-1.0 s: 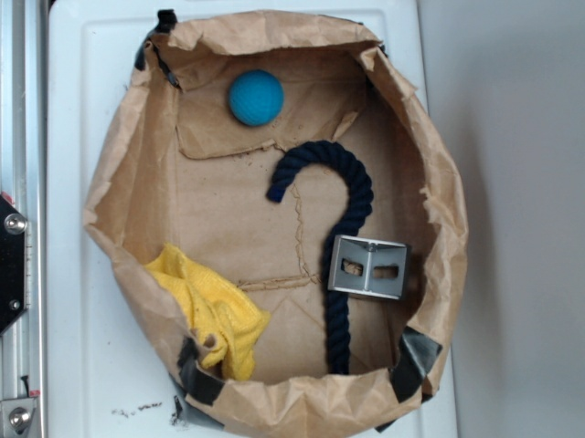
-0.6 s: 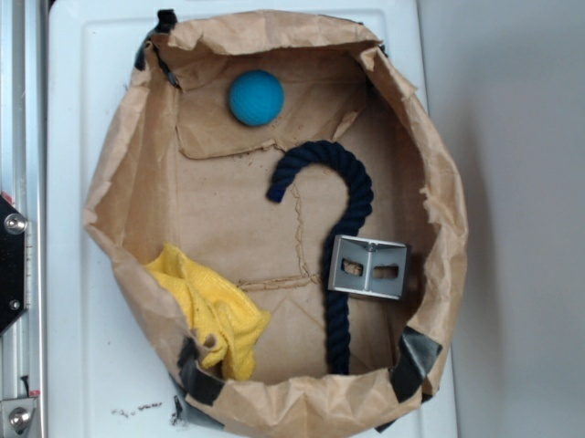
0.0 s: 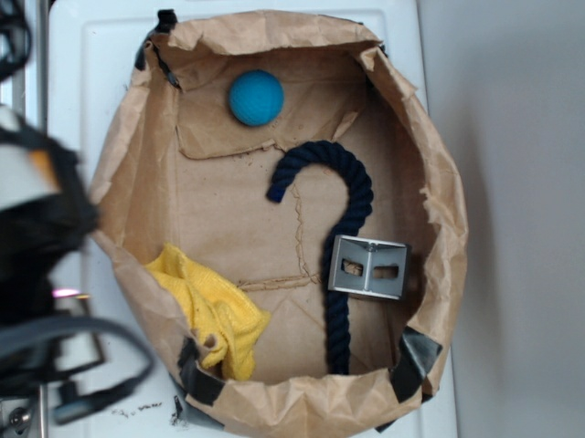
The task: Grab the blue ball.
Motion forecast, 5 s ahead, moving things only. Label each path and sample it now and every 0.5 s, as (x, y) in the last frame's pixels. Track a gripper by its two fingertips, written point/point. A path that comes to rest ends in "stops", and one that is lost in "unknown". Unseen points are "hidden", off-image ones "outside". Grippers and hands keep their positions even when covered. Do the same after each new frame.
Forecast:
black robot gripper: outside (152, 150)/(216, 220) (179, 125)/(239, 190) (207, 101)/(261, 161) (216, 94)/(274, 154) (225, 89)/(292, 147) (227, 83)/(295, 136) (224, 82)/(289, 133) (224, 82)/(282, 123) (229, 90)/(276, 122) (220, 110)/(270, 139)

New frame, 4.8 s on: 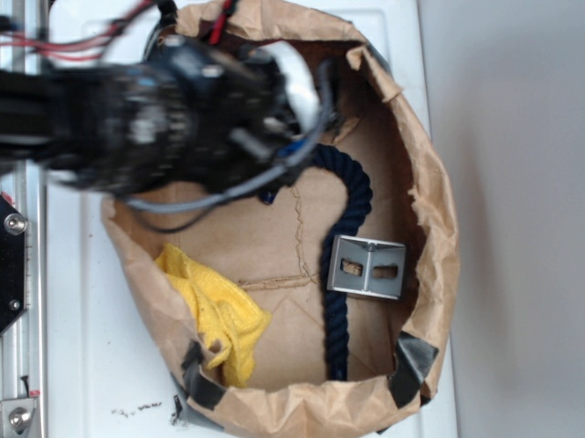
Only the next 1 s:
black robot gripper: (224, 100)/(271, 130) (214, 123)/(267, 152) (205, 146)/(262, 174)

